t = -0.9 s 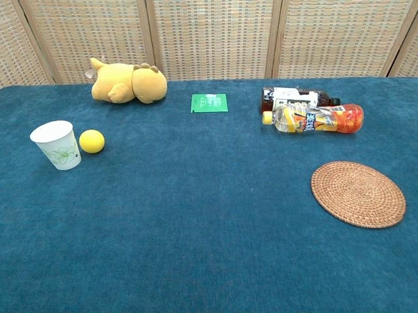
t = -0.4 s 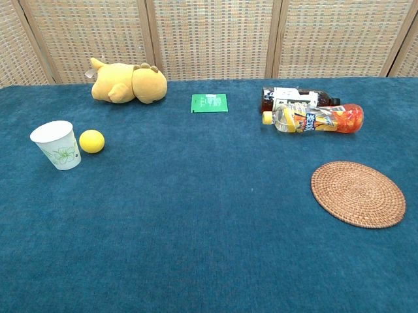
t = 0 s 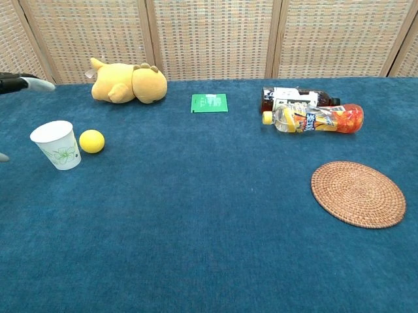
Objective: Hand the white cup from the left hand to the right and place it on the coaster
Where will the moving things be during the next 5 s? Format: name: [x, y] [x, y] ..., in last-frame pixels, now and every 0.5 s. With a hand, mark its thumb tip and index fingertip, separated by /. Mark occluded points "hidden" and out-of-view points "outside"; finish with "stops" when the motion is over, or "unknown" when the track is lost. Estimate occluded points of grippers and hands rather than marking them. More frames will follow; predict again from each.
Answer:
white paper cup with green flower print: [57, 145] [57, 145] [55, 142] [129, 138] [191, 158] [213, 180] [214, 185] [214, 185] [214, 185] [214, 185] [220, 181]
left robot hand: [8, 159]/[54, 88] [52, 155]/[93, 102] [55, 151]/[72, 127] [124, 151]/[152, 125] [183, 173]/[216, 149] [194, 182]/[251, 141] [123, 121]/[179, 53] outside outside outside outside
right robot hand: outside outside outside outside outside outside outside outside [345, 185]/[281, 120] [264, 192]/[210, 143] [235, 201]/[197, 165]

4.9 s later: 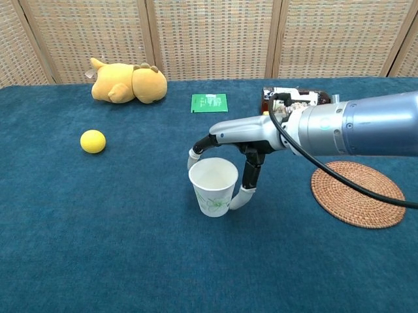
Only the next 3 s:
white paper cup with green flower print: [214, 185] [245, 164] [305, 160] [369, 172] [369, 172] [367, 174] [365, 176]
right robot hand: [231, 207]/[190, 170] [249, 175]/[224, 147] [301, 163]/[285, 142] [365, 175]/[349, 155] [369, 173]/[351, 154] outside outside

